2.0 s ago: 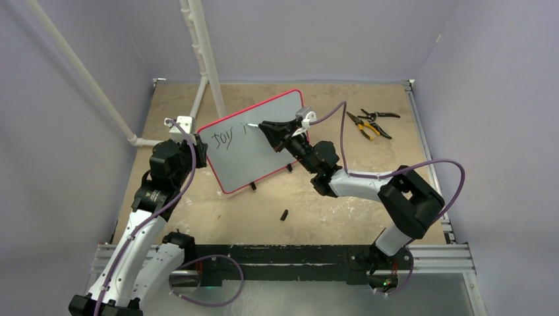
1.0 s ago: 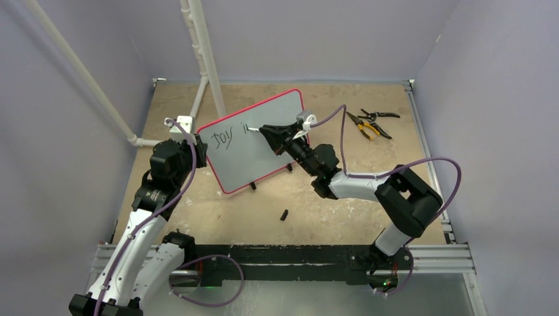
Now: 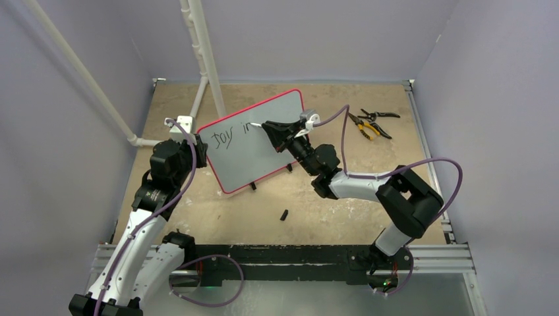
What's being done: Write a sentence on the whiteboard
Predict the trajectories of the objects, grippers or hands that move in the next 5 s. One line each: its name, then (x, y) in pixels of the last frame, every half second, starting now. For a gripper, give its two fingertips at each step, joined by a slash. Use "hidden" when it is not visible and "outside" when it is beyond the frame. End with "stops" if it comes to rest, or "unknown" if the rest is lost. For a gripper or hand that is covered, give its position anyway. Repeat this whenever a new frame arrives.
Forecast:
white marker pen: (266, 126) (269, 130) (272, 131) (278, 128) (285, 123) (281, 120) (280, 119) (279, 119) (279, 121) (280, 124) (281, 125)
robot's left gripper: (202, 144)/(207, 144) (202, 144)/(207, 144) (198, 143)/(207, 144) (193, 114)/(214, 119) (218, 113)/(236, 122) (225, 116)/(234, 121) (229, 116)/(233, 120) stops
robot's right gripper: (264, 122)/(265, 121) (268, 128)/(269, 127) (269, 127)/(270, 127) (279, 124)/(280, 123) (284, 120)/(284, 119) (280, 116)/(281, 115) (279, 116)/(280, 115) (278, 114)/(279, 113) (277, 117)/(277, 116) (279, 120)/(280, 120) (279, 123)/(280, 122)

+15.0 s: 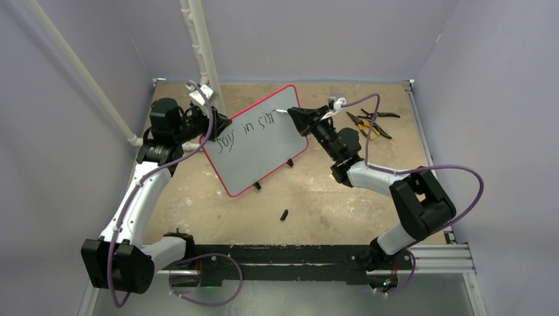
white marker pen: (292, 112) (293, 117) (296, 120) (308, 123) (317, 128) (318, 130) (317, 131) (312, 134) (307, 134) (306, 128) (303, 123)
robot's left gripper: (229, 118)/(231, 120) (229, 118)/(231, 120) (228, 117)/(232, 121) (219, 99)/(233, 109) (262, 93)/(275, 104) (268, 89)/(282, 99) (275, 99)/(279, 103) (276, 106)/(277, 107) stops
robot's right gripper: (290, 108)/(291, 108) (291, 112)/(292, 111) (293, 116)/(294, 116) (310, 114)/(311, 113) (318, 124)/(319, 123) (318, 126)/(319, 125) (318, 126)/(319, 126) (311, 132)/(312, 131) (306, 131)/(307, 130) (305, 125)/(306, 124) (302, 120)/(302, 119)

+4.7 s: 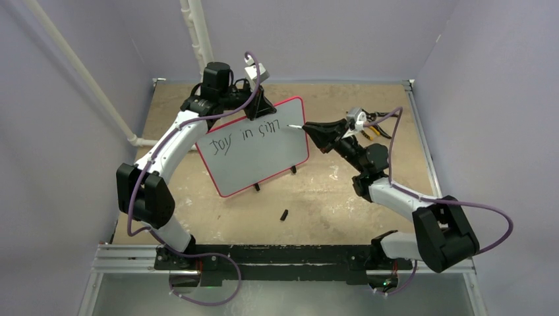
white marker pen: (306, 127) (301, 119) (299, 119) (298, 127) (298, 126) (299, 121) (299, 119) (302, 118) (297, 124) (301, 119) (303, 116)
robot's right gripper: (304, 124)/(305, 123) (299, 116)/(300, 115) (297, 116)/(298, 115) (296, 123)/(297, 122) (296, 125)/(296, 125) (298, 117)/(299, 116) (299, 115)/(300, 114) (302, 114)/(303, 114) (296, 121)/(297, 120) (299, 116)/(300, 115) (304, 111)/(304, 111)

